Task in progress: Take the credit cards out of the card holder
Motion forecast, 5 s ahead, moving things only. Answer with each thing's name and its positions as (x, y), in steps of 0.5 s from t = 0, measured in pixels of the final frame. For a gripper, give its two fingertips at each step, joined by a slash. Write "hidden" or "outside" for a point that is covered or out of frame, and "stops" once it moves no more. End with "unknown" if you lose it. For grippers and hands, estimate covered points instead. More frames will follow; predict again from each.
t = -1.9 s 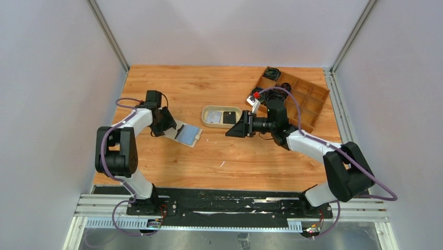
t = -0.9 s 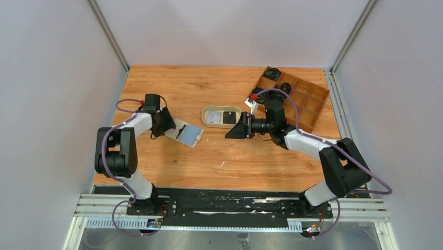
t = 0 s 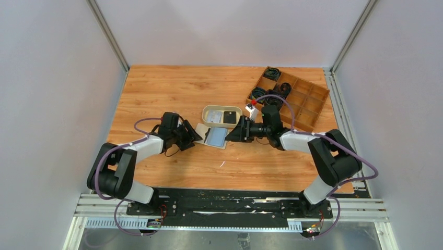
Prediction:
beige and blue card holder: (211, 136) (211, 136) (211, 136) (210, 136) (211, 136) (213, 133) (210, 113) (208, 108) (207, 106) stops
black credit card: (204, 133) (203, 133) (203, 133) (203, 133) (204, 133) (205, 128) (204, 108) (202, 104) (201, 102) stops
robot's left gripper: (193, 145)/(201, 138) (194, 144)/(200, 136) (191, 141)/(195, 133) (195, 138)/(198, 130) (199, 136)/(199, 135) (200, 129)/(200, 129) (197, 109)/(197, 109) (196, 104)/(196, 104) stops
robot's right gripper: (226, 138)/(231, 140) (225, 137)/(230, 139) (224, 136)/(229, 138) (224, 136)/(229, 138) (224, 136)/(229, 139) (217, 125)/(221, 127) (212, 101)/(212, 105) (209, 100)/(208, 105) stops

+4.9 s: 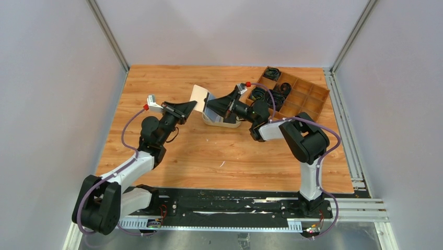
robot's right gripper: (208, 102)/(207, 104) (207, 100)/(206, 101) (206, 101)/(206, 101) (206, 103)/(206, 103) (204, 107)/(204, 107) (203, 105)/(203, 106) (203, 103)/(203, 104) (203, 103)/(203, 103) (204, 106)/(204, 106) (204, 108)/(204, 108) (206, 111)/(206, 111)

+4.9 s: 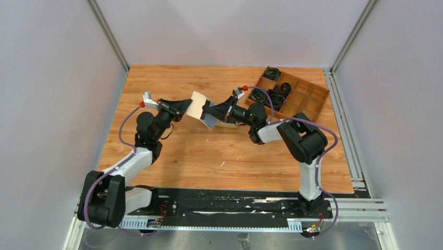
beige and blue card holder: (203, 110) (197, 109) (192, 108) (193, 117) (195, 126) (196, 127) (196, 128) (196, 129) (196, 129) (197, 129) (200, 130)
black credit card: (199, 106) (207, 114) (215, 122) (225, 116) (230, 119) (230, 112) (231, 113) (231, 114) (232, 115) stops
robot's left gripper: (191, 99)/(191, 99) (185, 97)/(185, 97) (184, 98)/(184, 98) (186, 108)/(186, 108) (189, 115)/(189, 115) (190, 116)/(190, 116) (190, 117)/(190, 117) (190, 118)/(190, 118) (190, 118)/(190, 118) (190, 118)/(190, 118) (195, 119)/(195, 119)
robot's right gripper: (205, 110)/(205, 110) (210, 123)/(210, 123) (219, 123)/(219, 123) (229, 116)/(229, 116) (233, 118)/(233, 118) (233, 110)/(233, 110) (234, 109)/(234, 109) (234, 112)/(234, 112) (234, 117)/(234, 117) (236, 113)/(239, 114) (239, 108)/(244, 109)

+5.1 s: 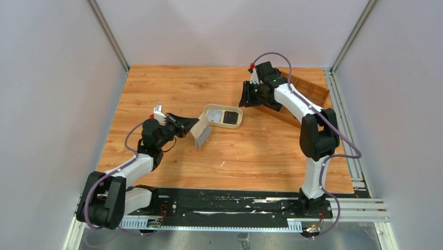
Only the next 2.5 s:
beige and blue card holder: (201, 131) (219, 141) (219, 147) stops
robot's left gripper: (198, 119)/(198, 119) (215, 126)/(215, 126) (207, 133)/(209, 132) (193, 130)/(207, 123) (171, 116)/(189, 109) (160, 114)/(178, 106)
robot's right gripper: (240, 106)/(245, 106) (251, 102)/(257, 102) (254, 105)/(261, 106) (249, 109)/(263, 110) (256, 107)/(272, 107) (258, 106)/(274, 108)

